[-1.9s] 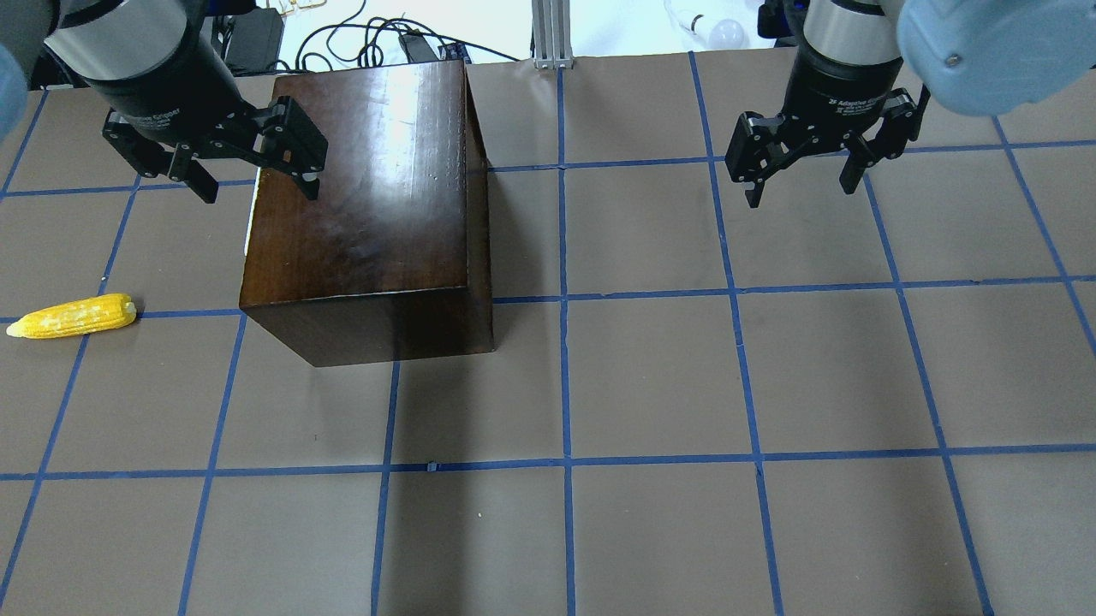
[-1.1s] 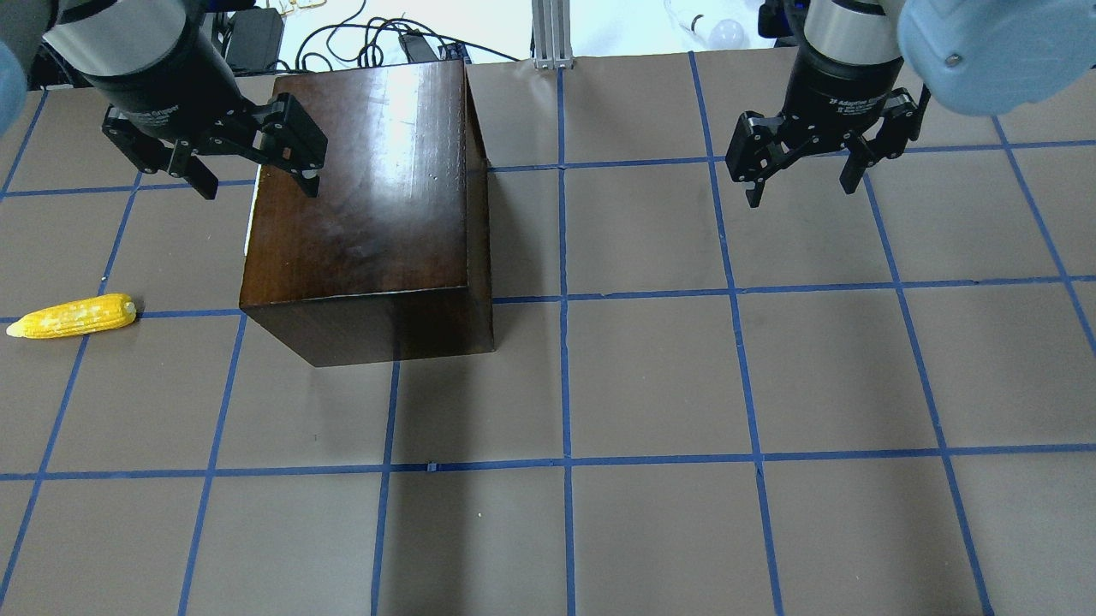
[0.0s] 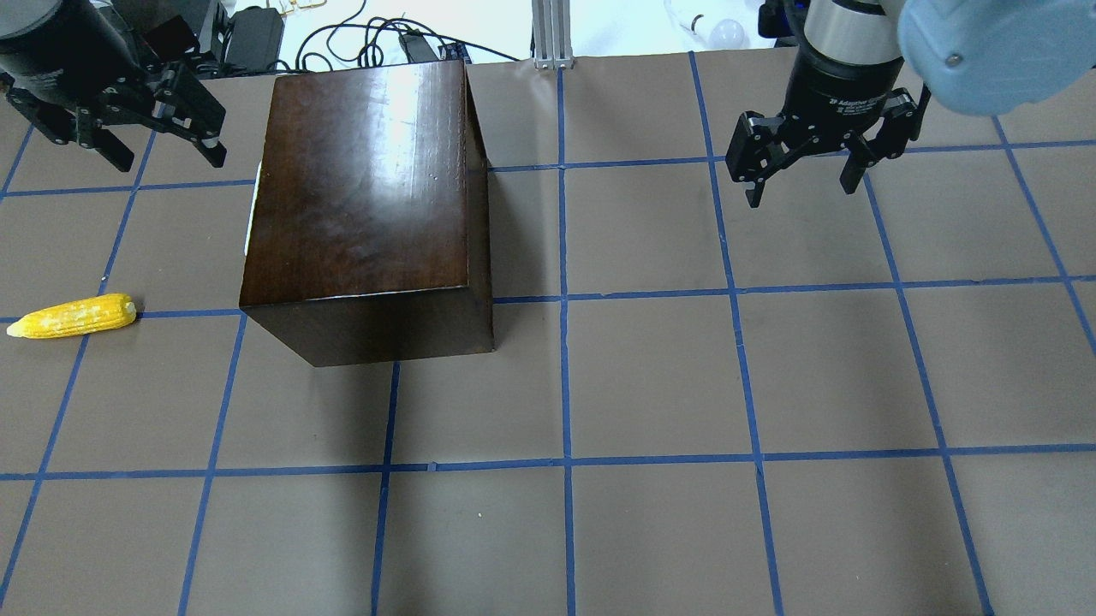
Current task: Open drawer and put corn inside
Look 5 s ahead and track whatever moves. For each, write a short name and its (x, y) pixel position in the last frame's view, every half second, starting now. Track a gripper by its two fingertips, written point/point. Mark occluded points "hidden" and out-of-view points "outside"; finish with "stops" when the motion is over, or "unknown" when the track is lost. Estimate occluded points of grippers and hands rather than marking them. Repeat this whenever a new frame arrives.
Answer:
robot's left gripper: (136, 166)/(222, 161) (98, 189)/(170, 179) (126, 200)/(182, 186) (168, 198)/(215, 183) (190, 209)/(235, 192) (207, 215)/(252, 196) (218, 219)/(262, 201) (225, 225)/(268, 209) stops

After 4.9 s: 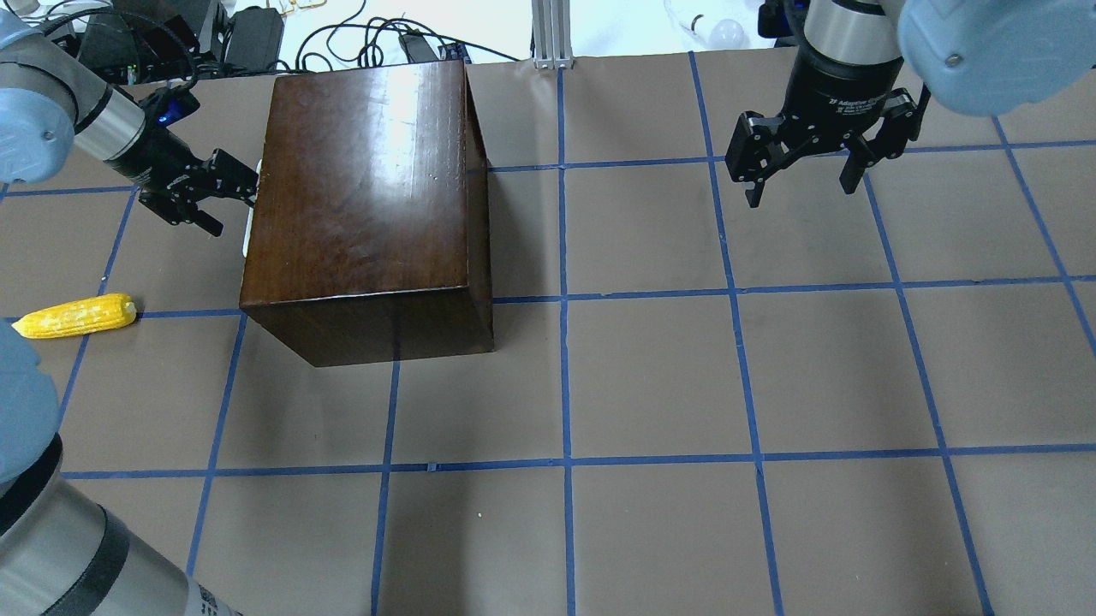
wooden drawer with handle: (346, 210) (339, 212) (331, 212) (316, 214) (300, 216) (284, 219) (267, 221) stops
robot's left gripper: (225, 231)/(270, 213) (211, 234)/(258, 218) (201, 232)/(249, 216) (184, 239)/(233, 223) (170, 242)/(219, 225) (150, 246)/(199, 229) (133, 252)/(181, 235) (123, 256)/(171, 239) (119, 253)/(167, 238) (88, 249)/(140, 242) (41, 260)/(85, 274)

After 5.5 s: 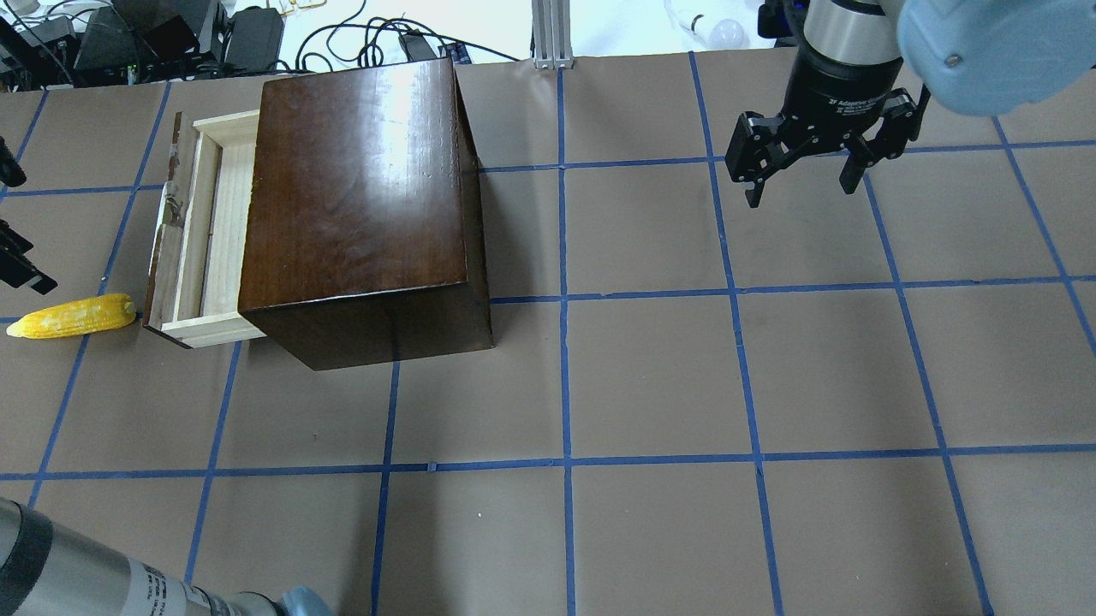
yellow corn cob: (74, 317) (74, 317) (74, 317) (74, 317) (74, 317) (70, 315) (61, 309) (52, 303) (29, 279) (26, 236) (52, 203)
robot's left gripper: (30, 255)/(53, 290) (50, 269)/(48, 317) (81, 286)/(73, 337) (86, 298)/(78, 350) (93, 303)/(85, 353) (101, 305)/(95, 347) (100, 312)/(98, 333) (84, 303)/(83, 319) (59, 281)/(58, 298) (48, 235)/(51, 253) (71, 192)/(81, 207)

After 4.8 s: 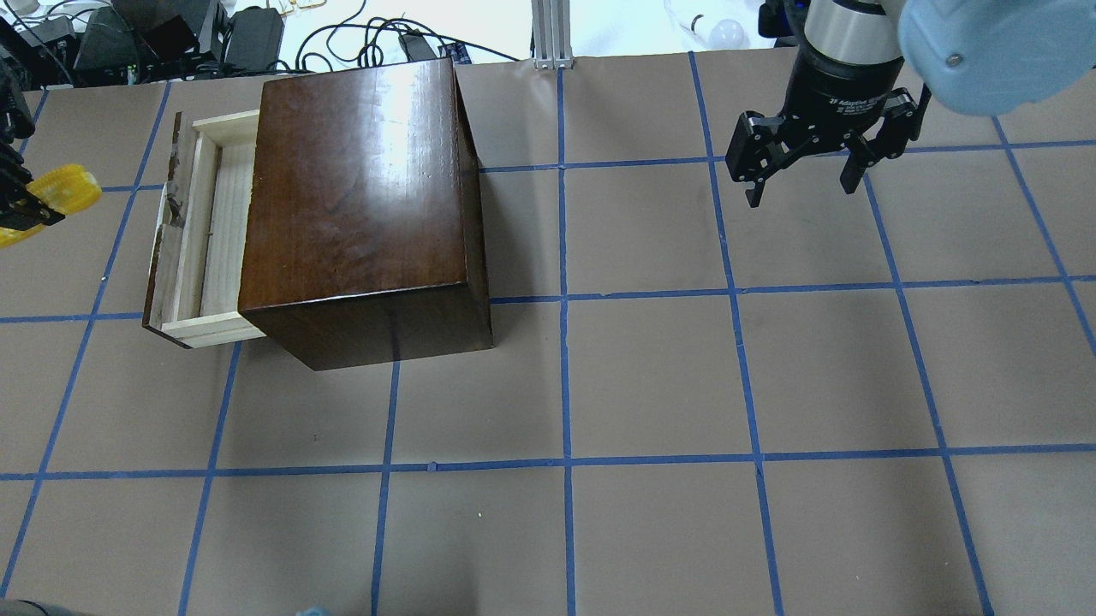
yellow corn cob: (31, 207) (77, 198) (130, 199) (164, 208) (192, 216) (210, 223) (233, 228) stops
robot's left gripper: (54, 207)/(61, 224) (98, 184)/(114, 195) (145, 185)/(165, 188) (195, 191)/(215, 187) (196, 208)/(216, 204) (184, 209)/(225, 202) (160, 203)/(226, 192) (155, 180)/(226, 170) (217, 158)/(298, 153) (257, 188)/(344, 190) (255, 193)/(342, 195)

